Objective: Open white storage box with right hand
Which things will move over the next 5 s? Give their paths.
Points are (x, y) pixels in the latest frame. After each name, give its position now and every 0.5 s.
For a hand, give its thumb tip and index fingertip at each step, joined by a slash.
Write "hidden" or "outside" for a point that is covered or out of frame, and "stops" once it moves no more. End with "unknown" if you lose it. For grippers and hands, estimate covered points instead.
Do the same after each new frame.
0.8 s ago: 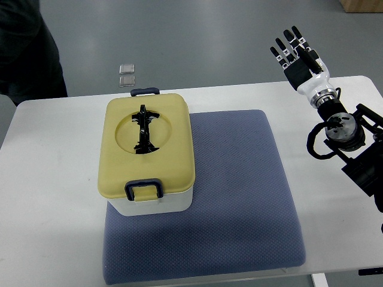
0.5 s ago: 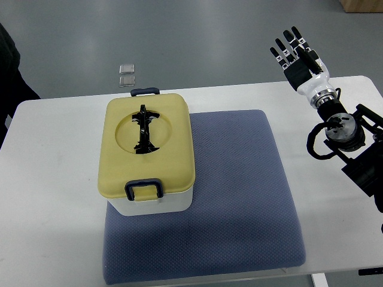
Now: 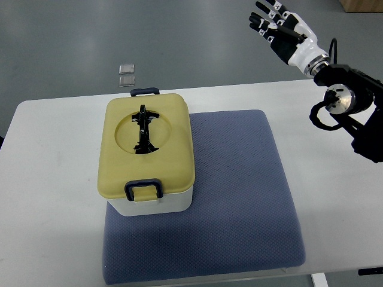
yellow box lid with black handle: (147, 144) (147, 144) (147, 144) (147, 144) (147, 144) (148, 143) (149, 116) (222, 92) (267, 116) (261, 157) (258, 160)
white and black robot hand: (259, 25)/(267, 0) (202, 90)/(165, 51) (188, 104)/(141, 78) (174, 118)/(117, 104) (167, 118)/(127, 111) (161, 119)/(137, 118) (166, 86)/(146, 87) (240, 64)/(219, 62) (284, 97)/(266, 93) (279, 143)/(264, 138) (284, 95)/(273, 89)

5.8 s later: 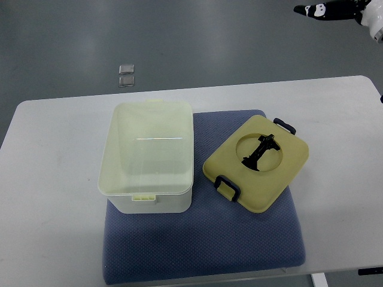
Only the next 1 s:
white and black robot hand: (295, 9)/(293, 0) (310, 27)/(300, 8) (302, 40)/(291, 24)

